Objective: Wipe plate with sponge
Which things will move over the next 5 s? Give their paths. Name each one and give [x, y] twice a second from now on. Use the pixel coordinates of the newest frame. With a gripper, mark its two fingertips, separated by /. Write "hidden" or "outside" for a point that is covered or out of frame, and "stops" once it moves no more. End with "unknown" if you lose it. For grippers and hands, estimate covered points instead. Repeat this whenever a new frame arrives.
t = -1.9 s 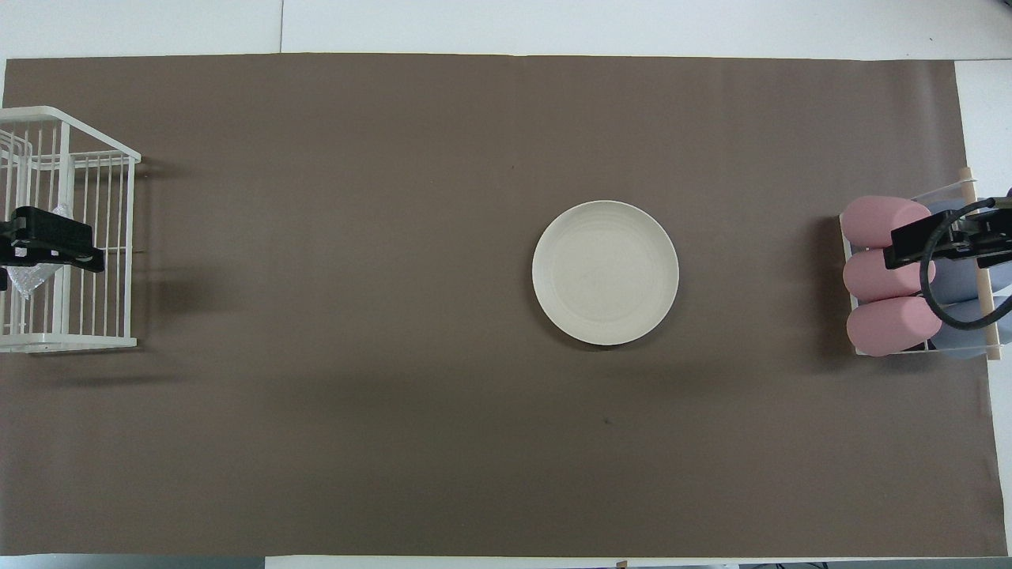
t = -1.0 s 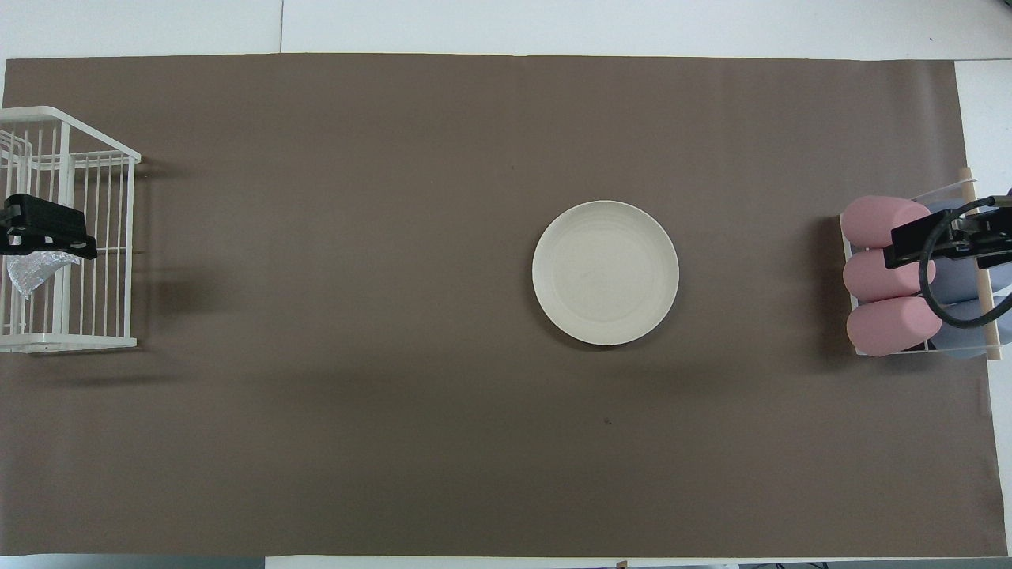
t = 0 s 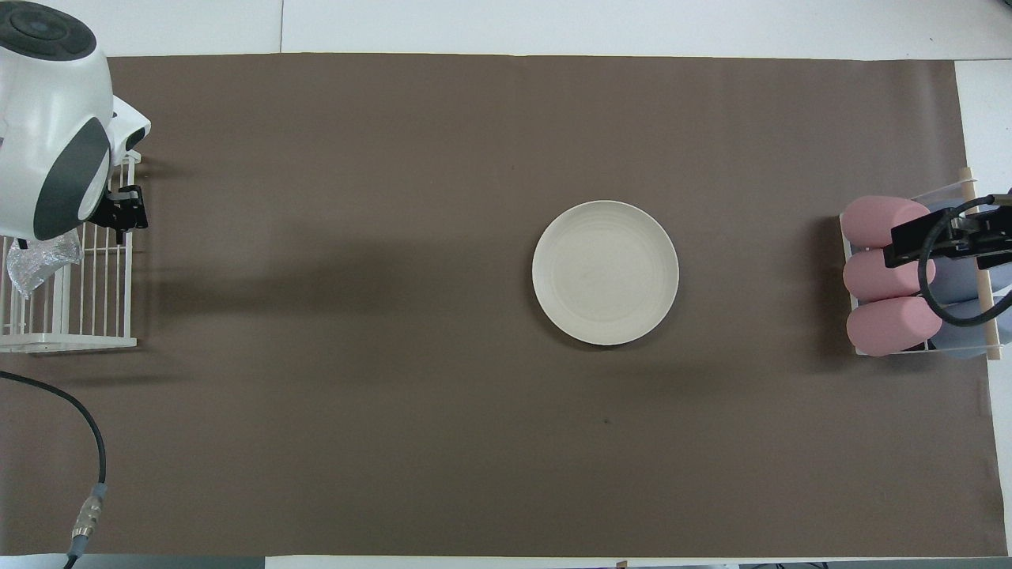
silver mesh sponge: [43, 251] [43, 251] [43, 251] [43, 251] [43, 254] [96, 265] [180, 254] [238, 220] [351, 301] [390, 354] [425, 378]
robot's left gripper: [108, 226]/[21, 225] [99, 221]/[14, 215] [95, 227]/[15, 218] [93, 229]/[24, 220] [44, 228]/[38, 227] [87, 237]/[81, 238] [159, 214]/[155, 217] [242, 209]/[241, 212] [335, 283]/[334, 285] [365, 336]/[366, 337] [396, 356]/[396, 357]
robot's right gripper: [977, 257]/[889, 256] [976, 258]/[889, 256] [976, 258]/[888, 256] [968, 258]/[881, 256] [968, 258]/[880, 256] [963, 260]/[875, 254] [952, 285]/[862, 257] [902, 302]/[822, 252] [736, 362]/[679, 285] [517, 440]/[491, 352] [520, 426]/[495, 340]

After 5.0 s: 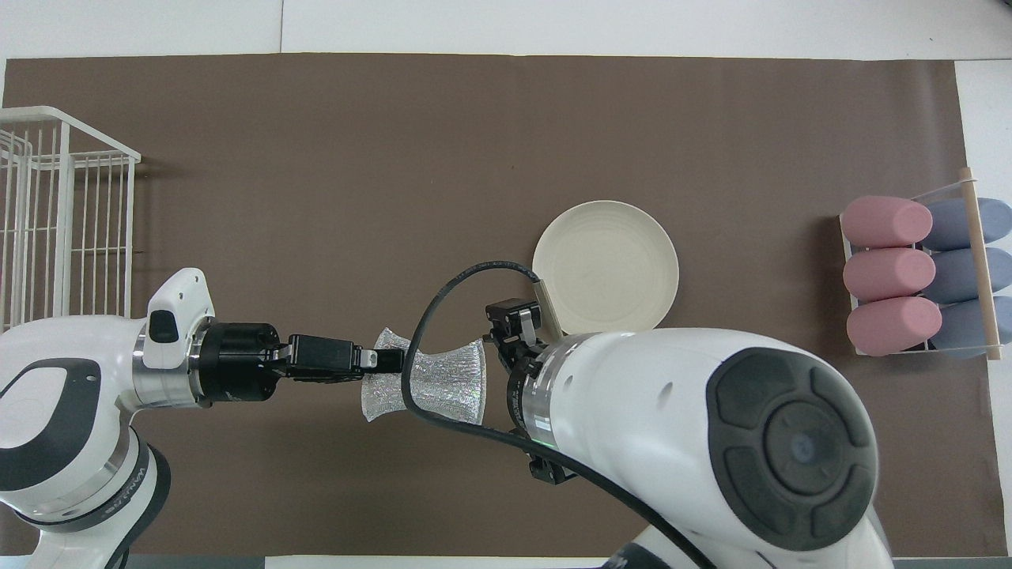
silver mesh sponge: [425, 378] [439, 384] [440, 384] [438, 385] [436, 386] [433, 387] [433, 389] [470, 366] [548, 313] [567, 304] [597, 291]
robot's left gripper: [396, 356]/[396, 357] [416, 365]/[417, 366] [417, 366]/[418, 367] [415, 366]/[415, 367] [415, 368]/[415, 368] [416, 374]/[416, 374] [411, 379]/[413, 383] [392, 381]/[392, 391] [365, 388]/[349, 396] [344, 389]/[307, 392] [304, 377]/[253, 376]
robot's right gripper: [520, 426]/[495, 340] [451, 474]/[439, 381] [449, 472]/[435, 383] [475, 428]/[458, 344] [452, 436]/[438, 355] [446, 404]/[441, 379] [446, 395]/[444, 386] [537, 336]/[534, 328] [569, 303]/[566, 297] [583, 296]/[580, 291] [598, 288]/[595, 283]

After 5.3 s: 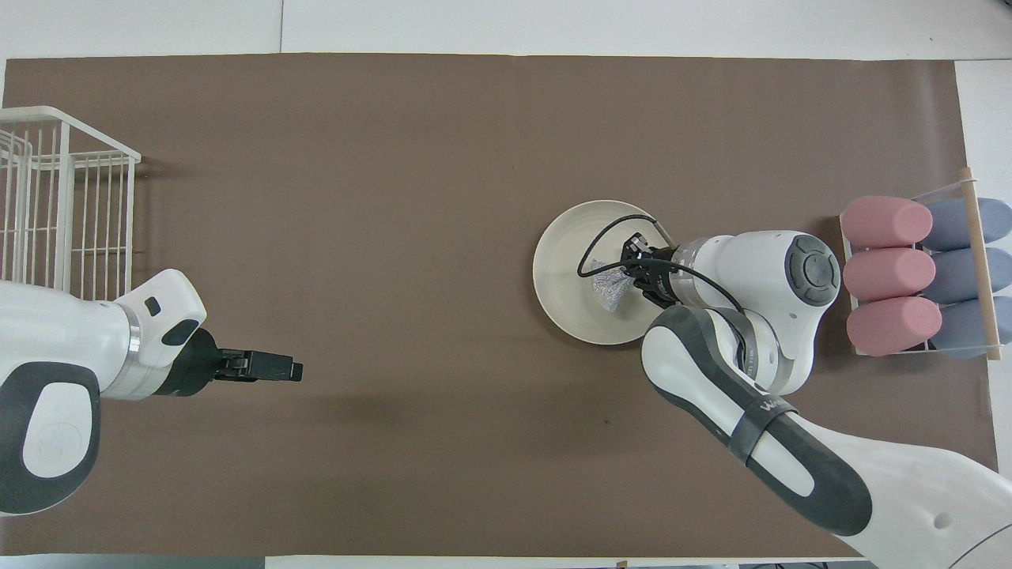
silver mesh sponge: [618, 281] [600, 287] [573, 295] [611, 278] [595, 282] [565, 294] [552, 296] [546, 297] [534, 362] [526, 372] [521, 378]
robot's left gripper: [297, 372]/[244, 371] [296, 370]/[243, 370] [296, 369]/[243, 370] [296, 369]/[243, 370] [296, 369]/[243, 370] [295, 367]/[242, 368] [290, 363]/[237, 369] [334, 325]/[307, 350] [360, 285]/[360, 328] [444, 324]/[438, 372] [518, 363]/[503, 403]
robot's right gripper: [622, 277]/[619, 272] [605, 282]/[602, 277] [573, 295]/[571, 290] [614, 273]/[611, 268] [608, 276]/[605, 271] [562, 298]/[560, 292] [553, 290]/[550, 284] [587, 318]/[584, 309] [551, 373]/[547, 364] [543, 380]/[540, 371] [544, 379]/[541, 370]

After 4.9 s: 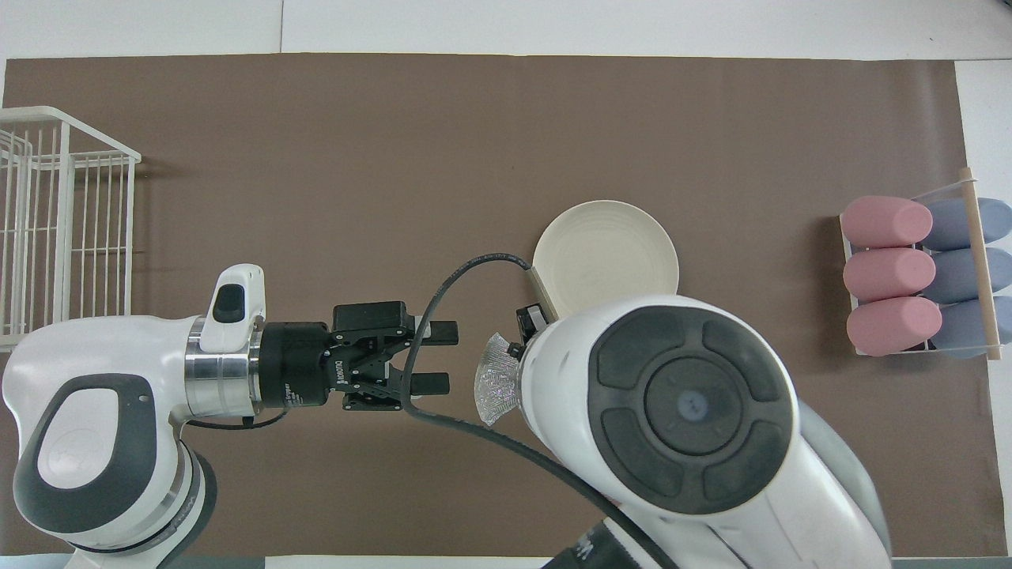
silver mesh sponge: [520, 379] [522, 376] [525, 376] [526, 374] [515, 381] [466, 384] [400, 381] [351, 379] hidden hidden [19, 218]
robot's left gripper: [507, 357]/[493, 401] [504, 353]/[493, 394] [514, 375]/[511, 384] [511, 377]/[510, 381] [500, 380]/[499, 383] [454, 391]/[451, 394] [381, 377]/[377, 379] [271, 360]/[266, 362] [170, 336]/[164, 337] [52, 273]/[46, 274] [36, 224]/[30, 224]
robot's right gripper: [543, 380]/[540, 371] [545, 379]/[541, 369] [545, 378]/[542, 368] [561, 389]/[542, 345] [707, 326]/[635, 273] [871, 261]/[786, 246] [906, 245]/[820, 250] [959, 247]/[873, 252] [967, 256]/[881, 260] [991, 260]/[904, 260] [1010, 269]/[922, 267]

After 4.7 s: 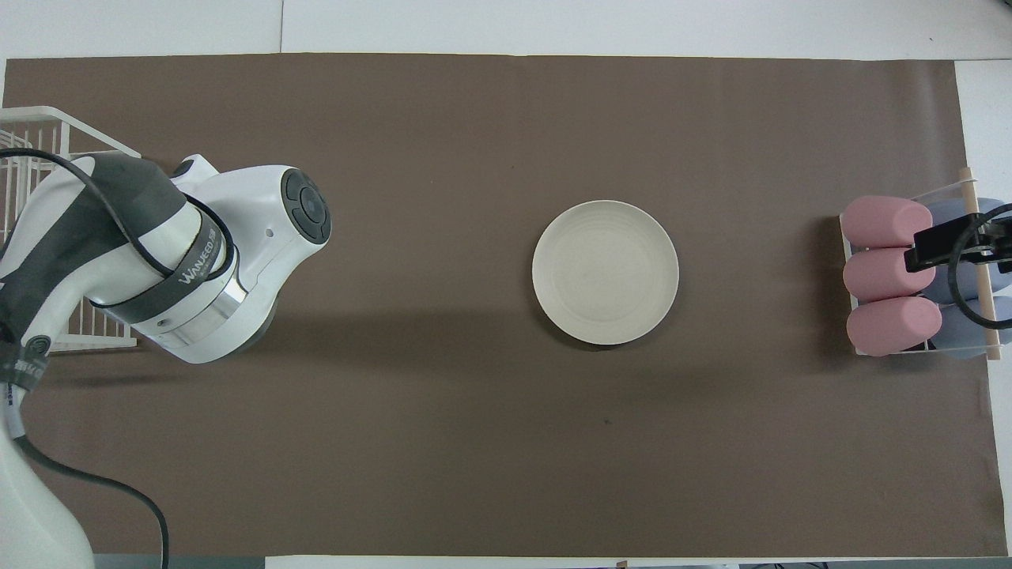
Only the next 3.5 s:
robot's left gripper: [43, 256]/[37, 256] [41, 218]/[36, 219] [58, 223]/[53, 223] [48, 220]/[43, 221] [52, 218]/[32, 220] [85, 213]/[11, 221] [133, 217]/[59, 230] [142, 225]/[55, 249]

